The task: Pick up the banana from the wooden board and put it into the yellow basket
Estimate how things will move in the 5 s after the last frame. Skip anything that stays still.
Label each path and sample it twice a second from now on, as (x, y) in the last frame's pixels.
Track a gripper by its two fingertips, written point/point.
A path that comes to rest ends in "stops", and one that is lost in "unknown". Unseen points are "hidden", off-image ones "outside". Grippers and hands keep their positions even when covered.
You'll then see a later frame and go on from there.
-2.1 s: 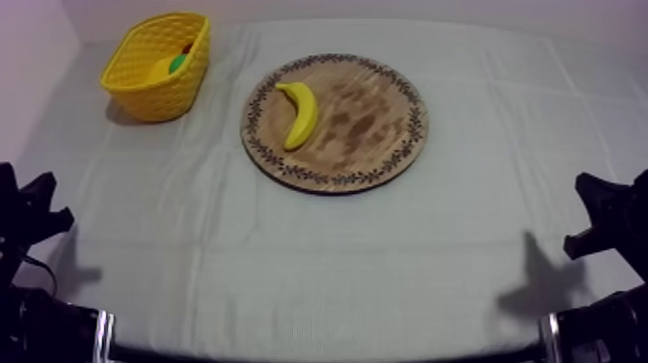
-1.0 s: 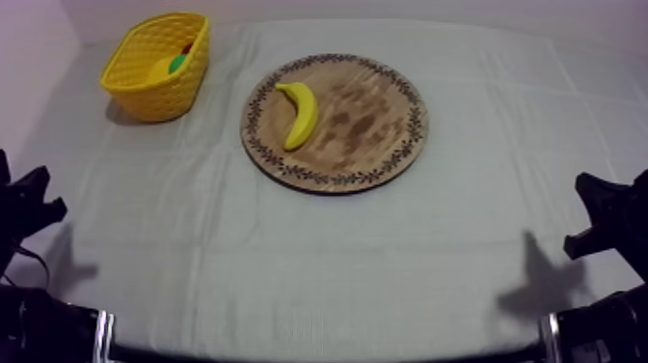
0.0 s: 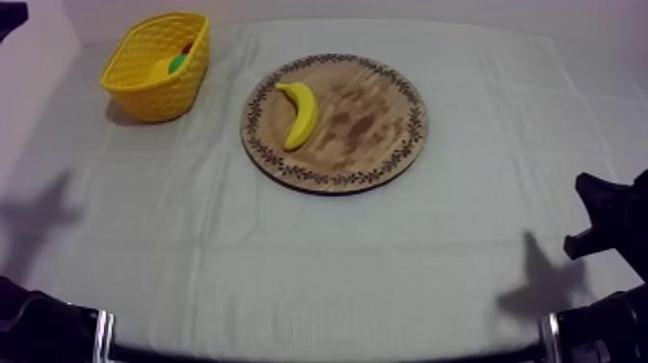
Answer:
robot's left gripper: (22, 20)/(22, 20) outside outside outside outside (253, 6)/(312, 5) (243, 38)/(306, 42) (251, 89)/(308, 92) (275, 99)/(328, 99) (280, 95)/(327, 95) (284, 108)/(325, 109)

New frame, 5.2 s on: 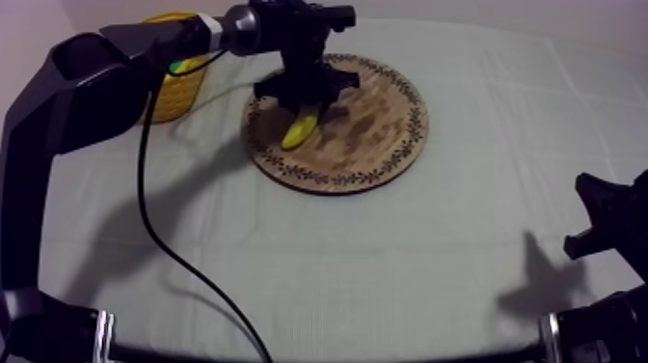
yellow banana: (305, 114) (297, 95) (252, 44) (147, 7) (117, 6) (132, 35) (142, 53) (149, 66) (155, 72) stops
robot's left gripper: (292, 107)/(320, 108) (289, 93)/(310, 93) (253, 38)/(276, 36) outside outside (132, 36)/(152, 35) (145, 44)/(163, 43) (144, 43)/(167, 41) (130, 39)/(169, 33) (114, 10)/(123, 8) outside

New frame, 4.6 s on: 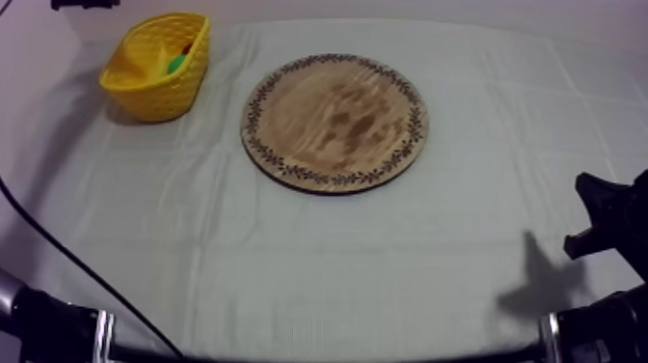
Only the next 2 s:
robot's left gripper: (108, 4)/(112, 2) outside outside outside (34, 163)/(34, 163)

